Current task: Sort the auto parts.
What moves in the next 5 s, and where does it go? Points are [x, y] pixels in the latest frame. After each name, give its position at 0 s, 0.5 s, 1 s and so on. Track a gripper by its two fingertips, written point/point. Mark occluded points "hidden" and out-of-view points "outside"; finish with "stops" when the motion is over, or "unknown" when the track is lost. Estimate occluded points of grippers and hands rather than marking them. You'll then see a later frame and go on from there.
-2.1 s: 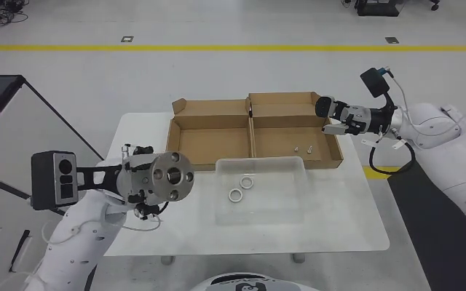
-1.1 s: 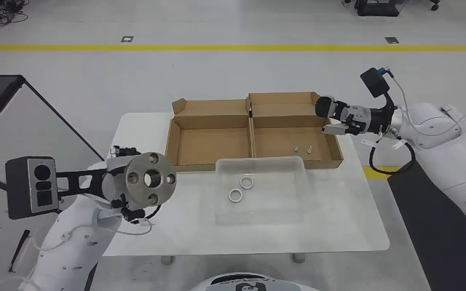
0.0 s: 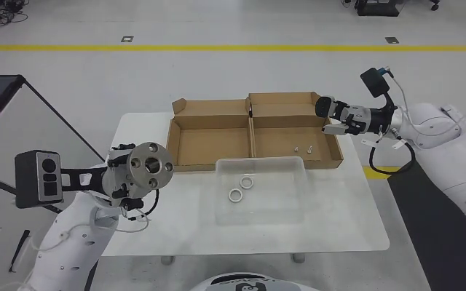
metal flange: [151, 166] [181, 166] [244, 132] [261, 111] [252, 116] [247, 120] hidden hidden [230, 144] stops
robot's left gripper: [144, 158]/[146, 173] [174, 157]/[177, 172] [239, 126]/[243, 136] [258, 107]/[261, 114] [249, 117]/[251, 123] [245, 119]/[246, 124] [236, 125]/[237, 130] [232, 134]/[233, 139] [231, 139]/[231, 144] [232, 115]/[234, 148] [238, 100]/[238, 137]

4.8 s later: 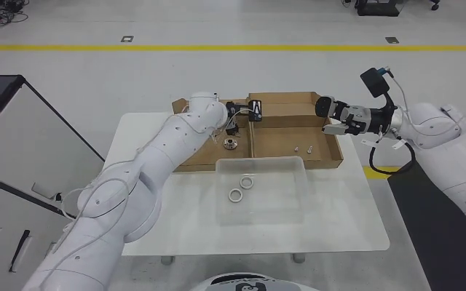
robot's left gripper: [237, 102]/[238, 138] [241, 104]/[240, 143] [242, 114]/[241, 157] [245, 125]/[245, 168] [248, 142]/[251, 185] [252, 157]/[253, 198] [252, 174]/[251, 197] [249, 174]/[249, 191] [248, 174]/[248, 186] [247, 176]/[247, 187] [248, 175]/[247, 192]

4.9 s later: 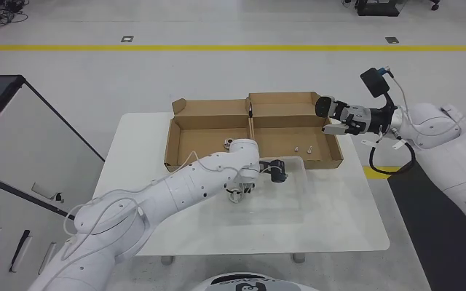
white ring: hidden hidden hidden [250, 194] [250, 194] [251, 192] [255, 184] [255, 174] [248, 164] [237, 156] [231, 153]
robot's left gripper: [247, 176]/[247, 191] [251, 177]/[251, 199] [249, 179]/[249, 197] [250, 182]/[250, 195] [250, 184]/[250, 195] [249, 184]/[249, 195] [252, 183]/[252, 183] [258, 168]/[258, 169] [250, 162]/[250, 163] [237, 147]/[237, 148] [234, 147]/[234, 148]

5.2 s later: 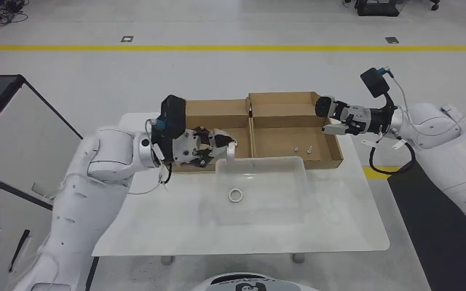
white ring: [231, 152] [202, 144] [147, 146] [132, 151] [126, 152] [106, 143] [126, 145] [111, 142] [105, 140] [152, 137] [206, 127]
robot's left gripper: [234, 143]/[234, 144] [207, 130]/[207, 131] [153, 127]/[153, 128] [164, 146]/[164, 147] [144, 139]/[144, 141] [88, 117]/[88, 119] [144, 133]/[144, 135] [108, 121]/[108, 123] [109, 121]/[109, 123] [164, 127]/[164, 129] [221, 102]/[221, 103]

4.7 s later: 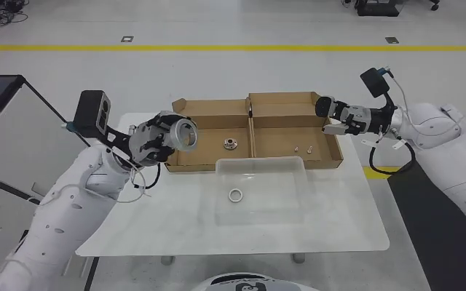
white ring: [184, 135] [221, 121] [229, 122] [226, 126] [213, 133] [212, 143] [213, 148] [214, 149] [214, 149] hidden hidden
robot's left gripper: [189, 121]/[189, 122] [231, 108]/[231, 108] [227, 123]/[227, 124] [224, 121]/[224, 122] [210, 129]/[211, 130] [209, 141]/[209, 142] [208, 137]/[214, 150] [207, 115]/[222, 145] [225, 113]/[231, 149] [236, 137]/[240, 180] [240, 141]/[245, 185]

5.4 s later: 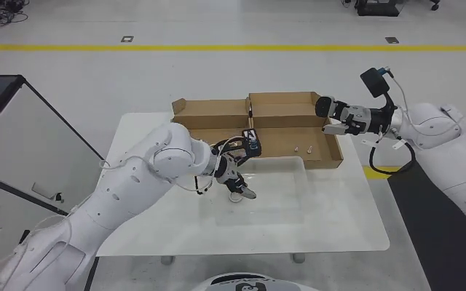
white ring: [235, 195] [235, 195] [235, 195] [235, 195] [235, 195] [235, 195] [235, 195] [235, 195] [239, 186] [242, 176] [242, 165]
robot's left gripper: [242, 159]/[254, 200] [240, 167]/[254, 205] [238, 167]/[246, 208] [241, 177]/[244, 202] [237, 183]/[239, 200] [235, 183]/[236, 199] [234, 184]/[235, 197] [234, 188]/[235, 194] [238, 186]/[238, 186] [240, 169]/[240, 170] [242, 152]/[243, 153]

